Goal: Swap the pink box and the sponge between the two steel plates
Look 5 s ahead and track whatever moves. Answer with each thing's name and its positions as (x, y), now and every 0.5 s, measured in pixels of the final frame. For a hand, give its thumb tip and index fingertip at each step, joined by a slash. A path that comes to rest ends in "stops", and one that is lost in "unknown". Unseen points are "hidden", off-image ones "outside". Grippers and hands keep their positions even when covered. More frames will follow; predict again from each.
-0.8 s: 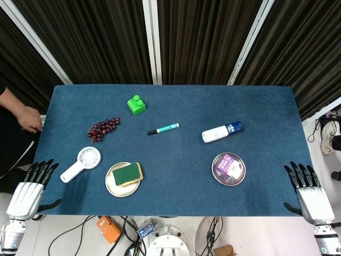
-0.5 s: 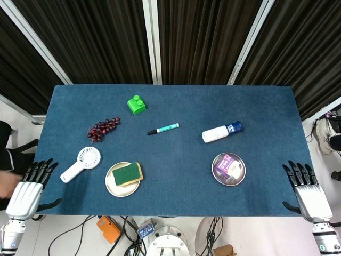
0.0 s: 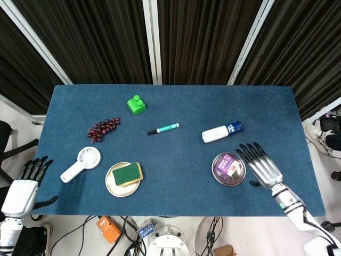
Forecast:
pink box: (228, 166) (227, 167) (208, 161) (185, 156) (178, 156) stops
green and yellow sponge: (127, 174) (127, 174) (127, 174) (127, 174) (127, 174) (127, 174) (127, 174) (129, 175) (141, 178) (176, 183) (184, 181)
left robot hand: (59, 197)/(53, 160) (57, 197)/(51, 160) (61, 199)/(57, 163) (74, 200)/(75, 164) (95, 198)/(98, 162) (115, 194)/(119, 161) (123, 189)/(125, 159) (128, 189)/(133, 163) (140, 189)/(145, 166) (174, 193)/(183, 170) (184, 191)/(196, 160)
right robot hand: (249, 182)/(236, 149) (235, 178)/(224, 154) (212, 170)/(201, 150) (190, 168)/(175, 143) (213, 174)/(203, 142) (257, 184)/(258, 147) (275, 199)/(277, 161) stops
human hand: outside outside outside outside outside outside outside outside outside (15, 126)/(20, 124) (9, 168)/(13, 164)

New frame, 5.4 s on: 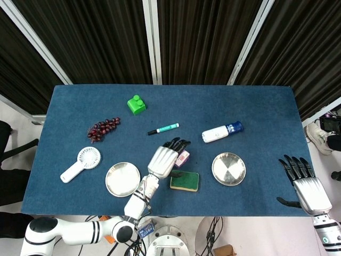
pink box: (178, 156) (178, 156) (178, 155) (159, 161) (136, 169) (124, 175) (121, 176) stops
green and yellow sponge: (184, 181) (184, 181) (184, 181) (184, 181) (184, 181) (184, 181) (184, 181) (184, 181) (186, 178) (203, 171) (225, 164)
left robot hand: (182, 174)/(191, 142) (180, 169)/(186, 137) (178, 165)/(181, 143) (158, 172)/(162, 150) (137, 180)/(138, 159) (124, 189)/(126, 163) (107, 193)/(110, 161) (90, 190)/(89, 158) (84, 188)/(81, 156) (82, 187)/(79, 155) (81, 186)/(77, 154)
right robot hand: (277, 198)/(279, 159) (278, 198)/(280, 159) (279, 197)/(282, 159) (279, 198)/(282, 159) (276, 199)/(278, 161) (258, 200)/(256, 162) (225, 199)/(216, 163) (196, 195)/(185, 163) (187, 189)/(178, 162) (205, 181)/(197, 158) (226, 178)/(219, 151)

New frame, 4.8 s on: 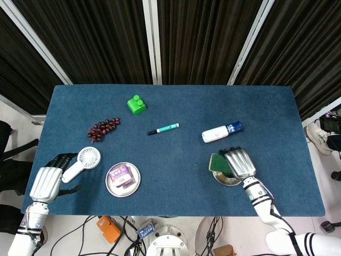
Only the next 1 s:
left robot hand: (82, 186)/(78, 154) (80, 187)/(77, 155) (57, 191)/(46, 156)
right robot hand: (225, 175)/(220, 152) (227, 183)/(218, 150) (258, 185)/(253, 150)

